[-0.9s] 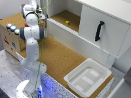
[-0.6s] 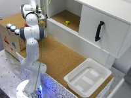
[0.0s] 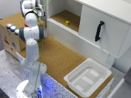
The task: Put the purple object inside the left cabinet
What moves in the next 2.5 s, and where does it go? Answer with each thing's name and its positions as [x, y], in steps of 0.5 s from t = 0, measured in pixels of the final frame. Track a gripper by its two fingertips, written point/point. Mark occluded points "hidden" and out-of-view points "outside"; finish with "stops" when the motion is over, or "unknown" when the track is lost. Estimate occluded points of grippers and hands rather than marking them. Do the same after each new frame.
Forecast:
small purple object: hidden [44, 20] [52, 20] [53, 20] [54, 19] [56, 19]
gripper: [38, 18]/[35, 18] [46, 18]/[44, 17] [53, 19]/[51, 18] [54, 18]/[53, 17] [56, 17]/[55, 16] [58, 17]/[56, 16]

